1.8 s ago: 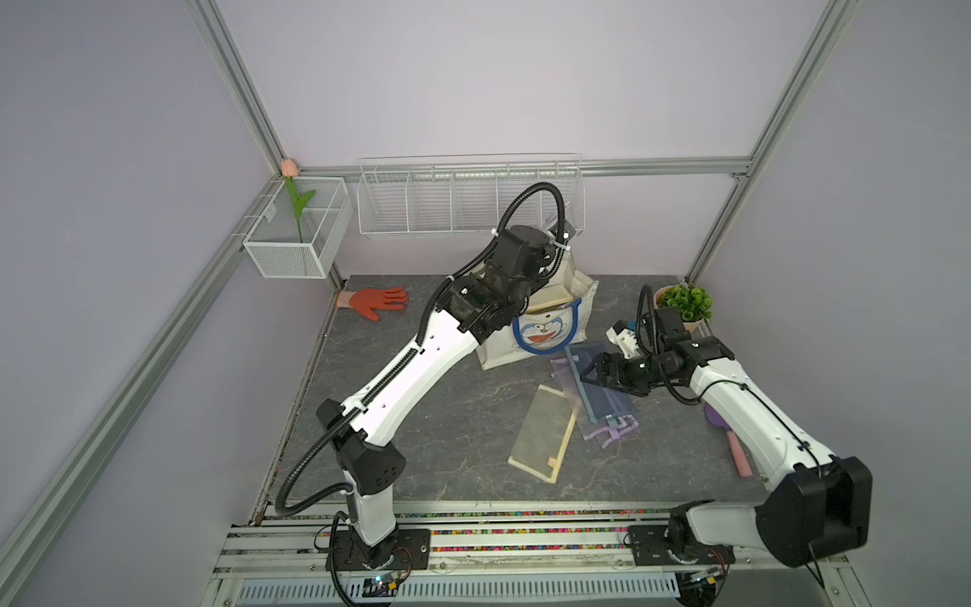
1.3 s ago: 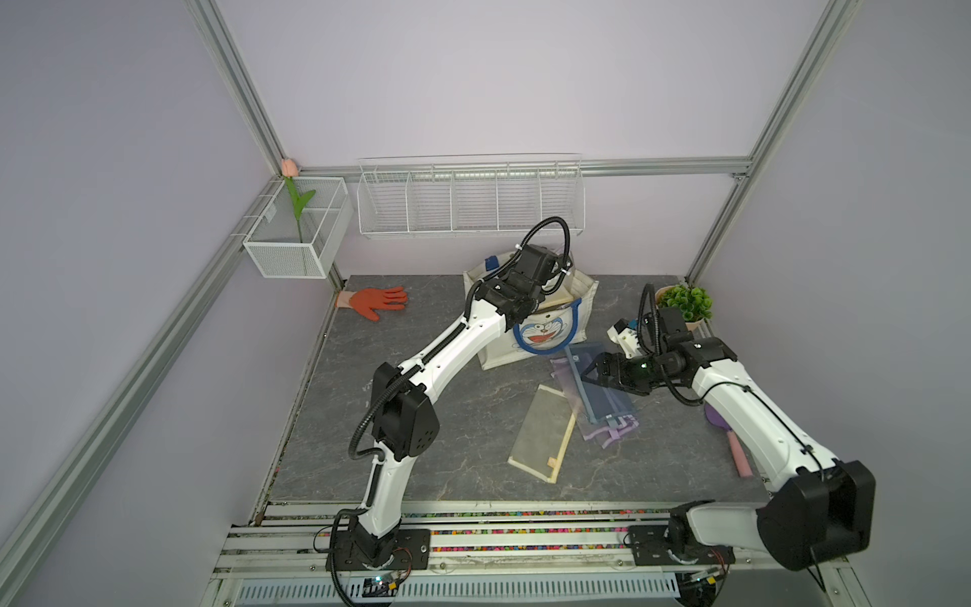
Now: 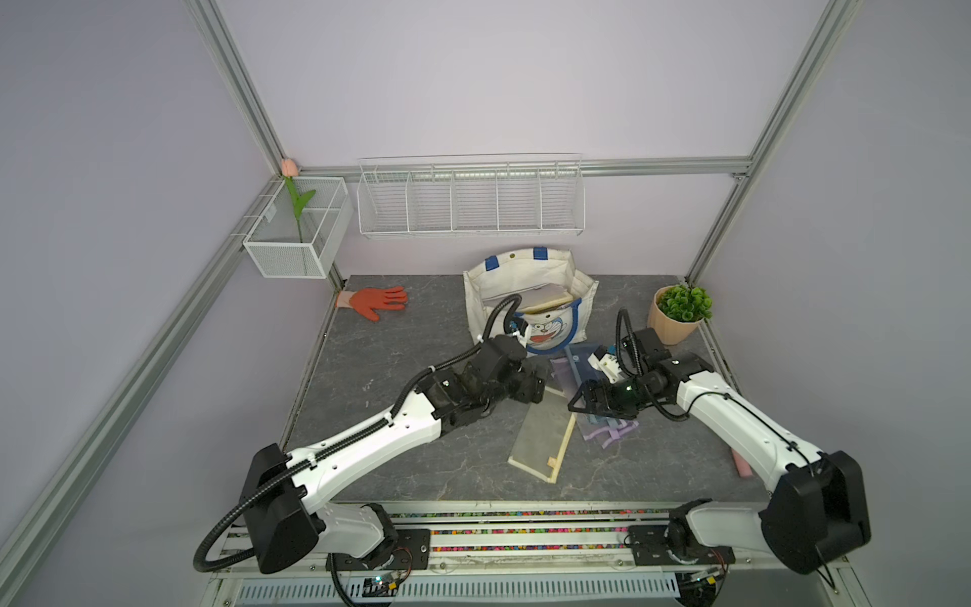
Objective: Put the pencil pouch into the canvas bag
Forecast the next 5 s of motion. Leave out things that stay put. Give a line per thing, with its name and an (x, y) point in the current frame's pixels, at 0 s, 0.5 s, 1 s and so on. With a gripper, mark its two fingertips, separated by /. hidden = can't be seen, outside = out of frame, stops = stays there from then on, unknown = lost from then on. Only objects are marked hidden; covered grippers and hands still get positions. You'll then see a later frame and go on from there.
cream mesh pouch: (545, 432) (545, 435) (546, 438) (543, 417) (538, 350) (551, 240) (551, 261) (552, 282) (551, 283) (544, 282) (542, 283)
robot's left gripper: (513, 363)/(548, 373) (513, 417)/(540, 413) (537, 418)/(552, 412) (546, 417)/(547, 416) (529, 340)/(531, 341) (538, 243)/(539, 244) (540, 259)/(541, 261) (542, 279)/(543, 282) (531, 276)/(544, 293) (523, 242)/(546, 258) (522, 263)/(535, 270)
robot's right gripper: (569, 408)/(597, 413) (551, 428)/(578, 432) (548, 427)/(570, 434) (550, 427)/(570, 432) (564, 379)/(585, 380) (574, 378)/(597, 380) (577, 377)/(600, 380) (579, 376)/(602, 379) (580, 376)/(603, 379) (585, 373)/(609, 378) (588, 371)/(613, 376)

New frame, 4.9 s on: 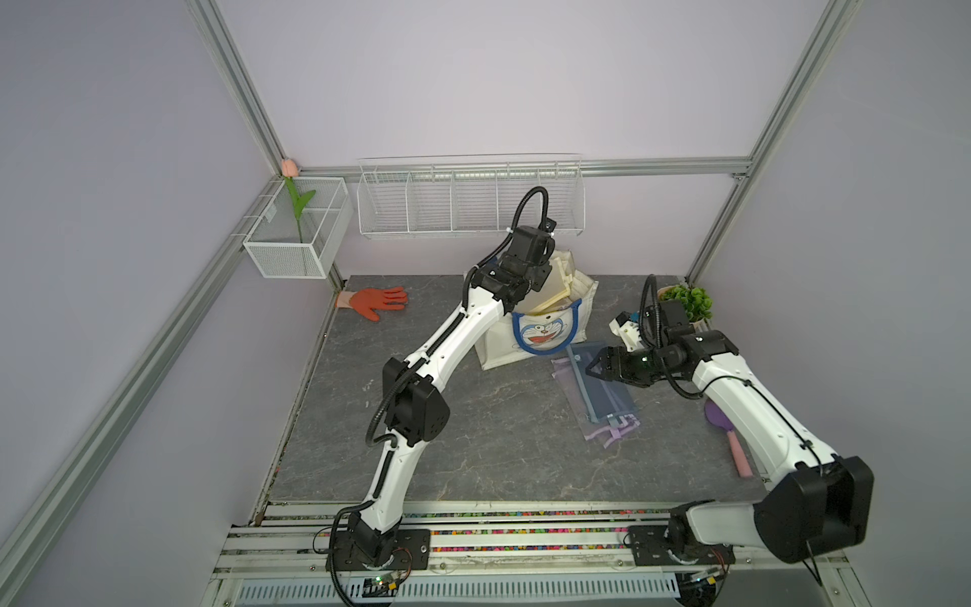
blue mesh pouch: (601, 382) (601, 382) (599, 384) (596, 389) (594, 393) (591, 396) (589, 399) (593, 399) (594, 385) (578, 359) (557, 309)
purple mesh pouch: (587, 396) (587, 396) (585, 397) (580, 401) (578, 404) (578, 407) (578, 410) stops
purple mesh pouch: (596, 401) (596, 401) (595, 402) (590, 407) (587, 410) (585, 414) (583, 417) stops
robot's left gripper: (525, 255)/(540, 263) (519, 270)/(531, 276) (523, 266)/(542, 275) (522, 362)/(542, 368) (521, 383)/(540, 384) (559, 383)/(579, 380) (560, 397)/(579, 392) (571, 397)/(587, 392) (563, 376)/(581, 373) (526, 343)/(546, 344) (546, 343)/(549, 343)
robot's right gripper: (587, 371)/(611, 376) (590, 370)/(614, 375) (594, 367)/(618, 375) (579, 388)/(601, 395) (556, 405)/(577, 410) (591, 381)/(612, 394) (587, 388)/(606, 400) (590, 401)/(594, 403) (593, 387)/(595, 387) (577, 360)/(578, 360) (564, 353)/(565, 352)

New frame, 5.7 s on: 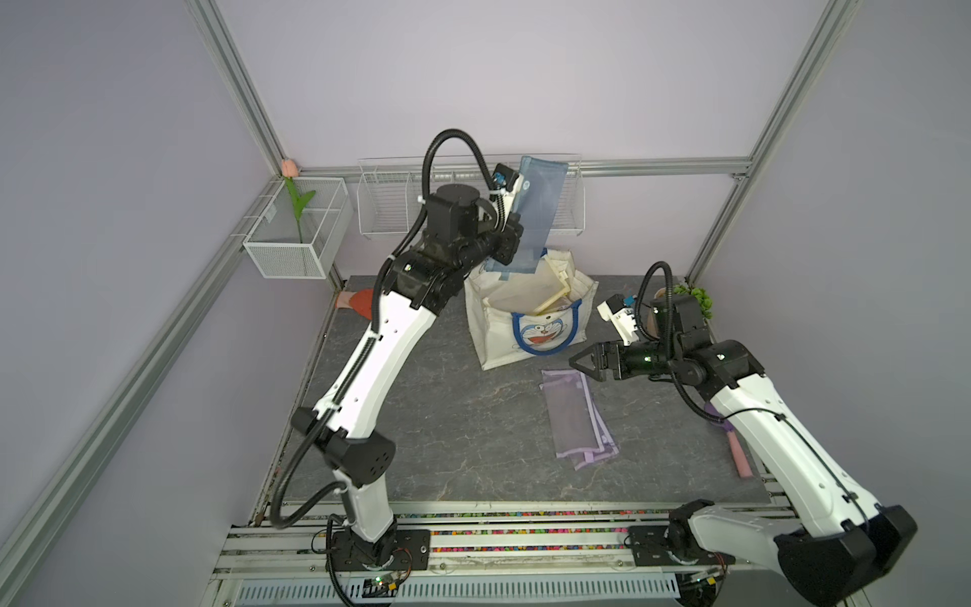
blue mesh pouch: (526, 215) (532, 249) (535, 281) stops
robot's left gripper: (517, 217)/(519, 218) (526, 265)/(527, 267) (529, 276)/(530, 277) (530, 282)/(531, 283) (525, 260)/(539, 275) (519, 276)/(543, 290) (528, 384)/(551, 381) (542, 398)/(559, 392) (551, 399)/(557, 397) (546, 399)/(552, 397) (537, 418)/(546, 415)
robot's right gripper: (570, 362)/(593, 358) (581, 360)/(605, 360) (583, 358)/(608, 359) (584, 359)/(608, 360) (584, 359)/(608, 360) (589, 370)/(616, 374) (573, 391)/(600, 398) (568, 399)/(591, 406) (561, 401)/(583, 407) stops

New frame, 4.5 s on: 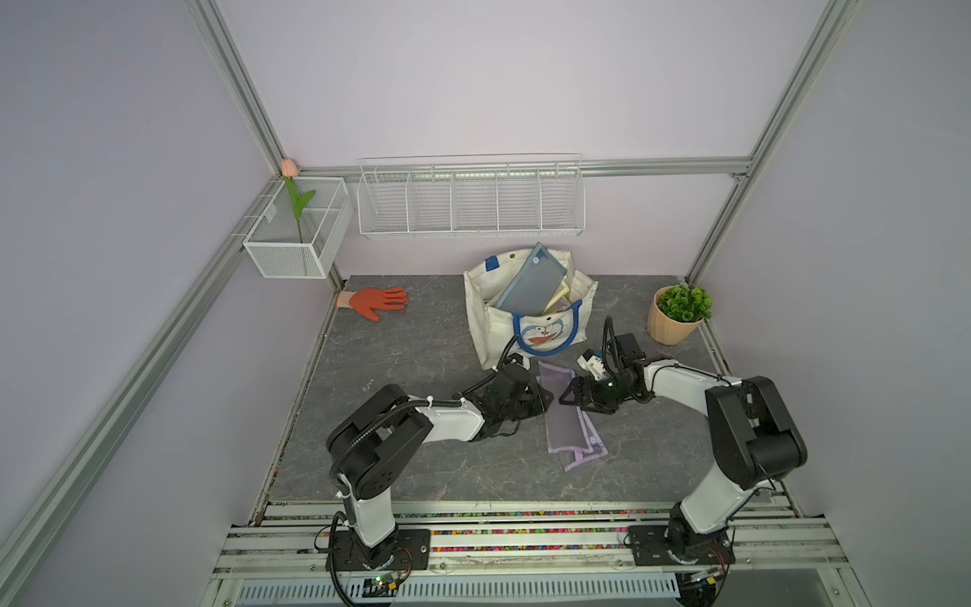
purple mesh pouch: (563, 408) (561, 411) (561, 411) (561, 410) (560, 396) (563, 326) (558, 275) (542, 275) (535, 283) stops
robot's left gripper: (546, 399)/(553, 397) (537, 419)/(547, 415) (548, 427)/(556, 424) (548, 429)/(555, 427) (553, 402)/(555, 401) (555, 360)/(557, 360) (548, 251)/(550, 252) (540, 277)/(541, 278) (526, 282)/(527, 283) (527, 290)/(528, 291) (510, 256)/(531, 272)
robot's right gripper: (560, 402)/(581, 408) (560, 402)/(580, 408) (559, 402)/(580, 408) (559, 403)/(580, 409) (559, 403)/(579, 409) (578, 379)/(606, 381) (586, 387)/(617, 390) stops

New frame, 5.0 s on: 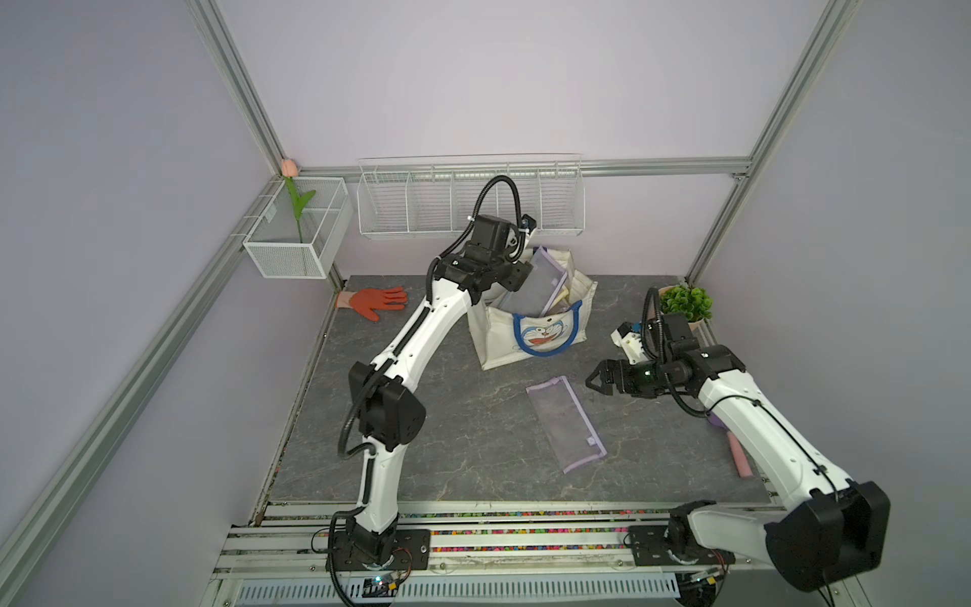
purple mesh pouch: (567, 423) (567, 423) (567, 423) (559, 423) (552, 410) (528, 307) (537, 255) (537, 278) stops
robot's left gripper: (508, 254)/(530, 270) (501, 360)/(538, 369) (524, 414)/(552, 401) (541, 410)/(557, 396) (546, 401)/(547, 400) (533, 289)/(535, 289) (549, 231)/(551, 232) (543, 271)/(545, 272) (538, 275)/(539, 276) (535, 277)/(540, 280) (525, 266)/(531, 270)
robot's right gripper: (587, 383)/(618, 387) (581, 398)/(610, 402) (568, 408)/(591, 414) (564, 415)/(579, 419) (567, 405)/(583, 407) (575, 383)/(599, 384) stops

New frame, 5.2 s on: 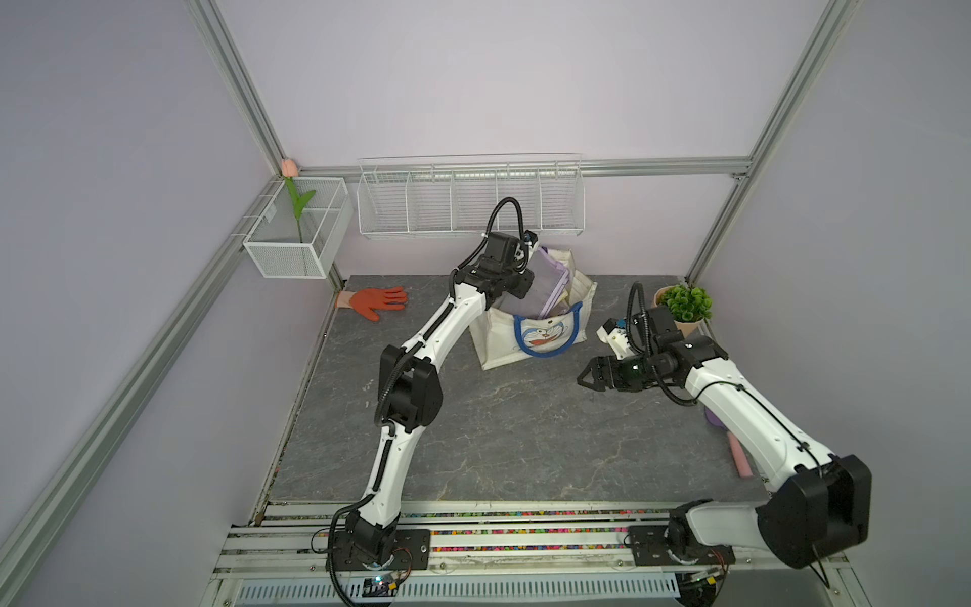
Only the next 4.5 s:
robot's left gripper: (526, 274)/(530, 277) (518, 269)/(533, 278) (472, 305)/(513, 319) (384, 399)/(424, 386) (367, 391)/(403, 370) (356, 362)/(395, 348) stops
robot's right gripper: (578, 381)/(603, 382) (581, 375)/(609, 375) (619, 360)/(653, 361) (643, 376)/(676, 384) (640, 359)/(671, 363) stops

